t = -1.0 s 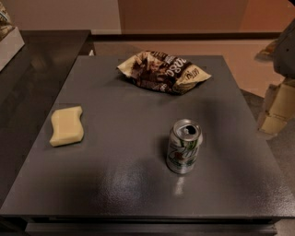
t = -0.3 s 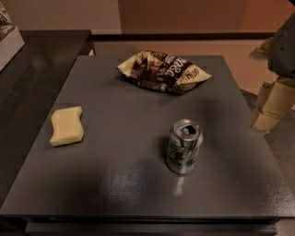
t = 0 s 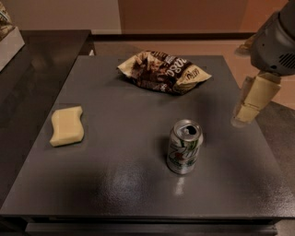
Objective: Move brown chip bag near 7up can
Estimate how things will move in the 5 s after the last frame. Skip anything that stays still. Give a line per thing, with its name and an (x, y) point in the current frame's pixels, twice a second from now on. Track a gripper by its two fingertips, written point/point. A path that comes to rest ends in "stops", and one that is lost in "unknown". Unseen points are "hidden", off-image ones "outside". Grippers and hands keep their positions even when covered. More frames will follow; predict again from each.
brown chip bag: (163, 73) (163, 73) (163, 73) (163, 73) (163, 73) (163, 73) (164, 72) (165, 72) (166, 71) (166, 69) (165, 66)
robot gripper with beige fingers: (237, 124)/(236, 51) (214, 107)/(217, 44) (199, 99)/(205, 42) (189, 96)/(195, 42) (180, 100)/(187, 47) (173, 108)/(180, 55) (171, 107)/(178, 57) (176, 103)/(182, 57) (178, 98)/(183, 59) (180, 84)/(183, 64) (182, 71)/(183, 67)

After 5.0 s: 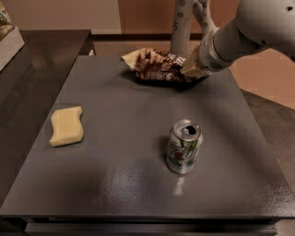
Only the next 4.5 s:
brown chip bag: (165, 66) (166, 67) (171, 74) (178, 82) (182, 89) (184, 94) (187, 99) (190, 103) (190, 106) (193, 114)
robot gripper with beige fingers: (182, 71)/(183, 67) (184, 69)/(185, 67) (192, 76)/(193, 73) (202, 85)/(203, 82) (207, 95)/(207, 91) (210, 103)/(210, 99) (213, 108)/(213, 104) (217, 113)/(217, 109) (217, 118)/(219, 109) (226, 143)/(228, 81)

